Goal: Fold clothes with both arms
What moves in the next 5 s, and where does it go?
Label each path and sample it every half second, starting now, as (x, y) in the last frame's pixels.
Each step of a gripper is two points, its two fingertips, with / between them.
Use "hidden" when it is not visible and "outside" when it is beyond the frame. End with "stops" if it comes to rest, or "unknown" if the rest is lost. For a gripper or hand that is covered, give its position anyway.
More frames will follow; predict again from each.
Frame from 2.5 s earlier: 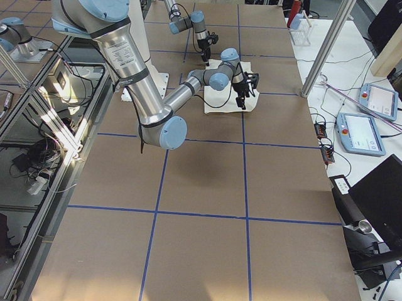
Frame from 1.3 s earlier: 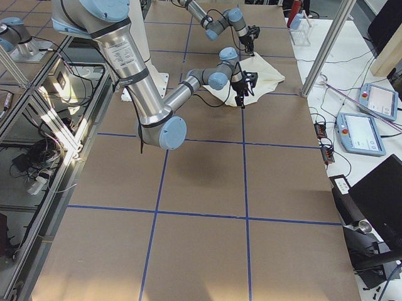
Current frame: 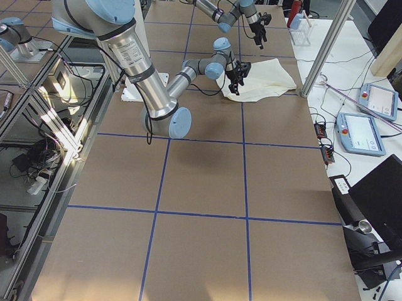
cream folded shirt: (258, 81) (258, 81) (258, 81) (258, 81) (255, 83) (247, 88) (239, 94) (236, 96) (234, 97) stops
robot's left gripper: (265, 42)/(262, 49) (261, 43)/(257, 50) (260, 44)/(257, 50) (260, 44)/(257, 51) (260, 44)/(257, 50) (260, 44)/(257, 50) (260, 44)/(257, 50) (257, 47)/(254, 53) (233, 59)/(231, 62) (202, 71)/(204, 73) (193, 79)/(195, 80)
robot's right gripper: (242, 85)/(238, 95) (243, 87)/(239, 95) (240, 93)/(237, 100) (238, 96)/(236, 101) (237, 99)/(237, 99) (235, 100)/(235, 100) (212, 105)/(212, 105) (202, 107)/(201, 111) (198, 99)/(195, 113) (201, 100)/(197, 114) (201, 100)/(198, 114)

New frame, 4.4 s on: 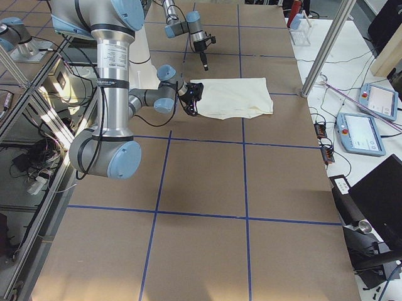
robot's left gripper: (208, 68)/(208, 70) (193, 78)/(195, 79) (192, 79)/(194, 80) (192, 81)/(194, 82) (192, 82)/(194, 83) (192, 82)/(193, 83) (192, 83)/(192, 83) (194, 82)/(194, 82) stops
robot's right gripper: (200, 100)/(197, 114) (201, 100)/(198, 114) (202, 100)/(198, 114) (202, 101)/(198, 115) (202, 101)/(198, 115) (202, 102)/(198, 116) (203, 102)/(199, 115) (208, 99)/(204, 109) (209, 104)/(205, 113) (208, 107)/(204, 114) (204, 108)/(201, 114)

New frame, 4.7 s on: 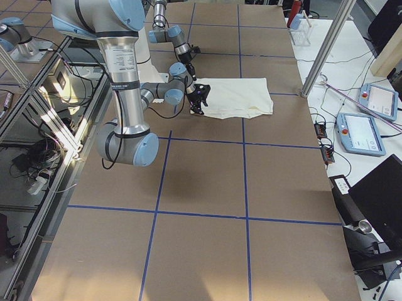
cream folded shirt: (233, 98) (233, 98) (233, 98) (230, 96) (227, 94) (220, 94) (215, 93) (220, 94) (224, 95) stops
robot's left gripper: (195, 81)/(196, 81) (195, 81)/(196, 81) (195, 81)/(196, 81) (195, 80)/(195, 80) (188, 64)/(188, 64) (186, 50)/(186, 50) (208, 54)/(208, 54) (225, 60)/(225, 60) (237, 68)/(237, 68) (239, 73)/(239, 73) (236, 70)/(235, 74)
robot's right gripper: (206, 107)/(203, 114) (204, 108)/(201, 114) (202, 110)/(201, 113) (201, 110)/(201, 110) (193, 92)/(193, 92) (189, 87)/(189, 87) (209, 95)/(209, 95) (226, 103)/(226, 104) (238, 109)/(238, 110) (240, 113)/(240, 113) (243, 108)/(240, 113)

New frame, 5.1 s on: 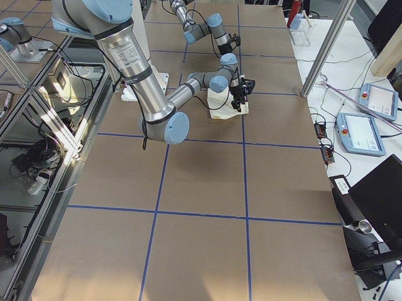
robot's left gripper: (234, 69)/(234, 73) (232, 63)/(230, 68) (231, 63)/(229, 68) (231, 63)/(229, 68) (227, 66)/(224, 71) (215, 79)/(210, 81) (213, 81)/(207, 81) (206, 83)/(199, 82) (199, 83)/(192, 82) (204, 78)/(200, 76) (203, 81)/(202, 79)
robot's right gripper: (243, 105)/(240, 112) (237, 92)/(232, 103) (234, 99)/(231, 109) (249, 112)/(247, 122) (254, 109)/(253, 121) (253, 109)/(251, 121) stops

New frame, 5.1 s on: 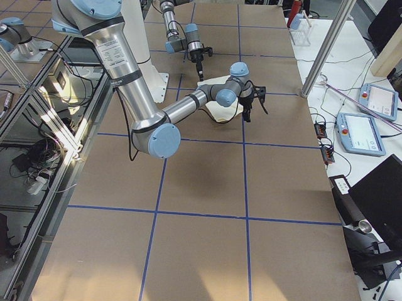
robot's left gripper: (202, 82)/(202, 79) (201, 85)/(201, 83) (201, 86)/(201, 84) (200, 86)/(200, 85) (199, 84)/(199, 83) (203, 64)/(200, 67) (219, 38)/(213, 44) (232, 15)/(226, 21) (230, 1)/(226, 7) outside outside
robot's right gripper: (250, 109)/(249, 122) (250, 109)/(249, 121) (250, 109)/(249, 122) (250, 109)/(249, 122) (250, 108)/(248, 120) (251, 110)/(249, 123) (248, 154)/(252, 171) (224, 206)/(225, 230) (208, 216)/(205, 241) (210, 206)/(207, 230) (210, 204)/(208, 228)

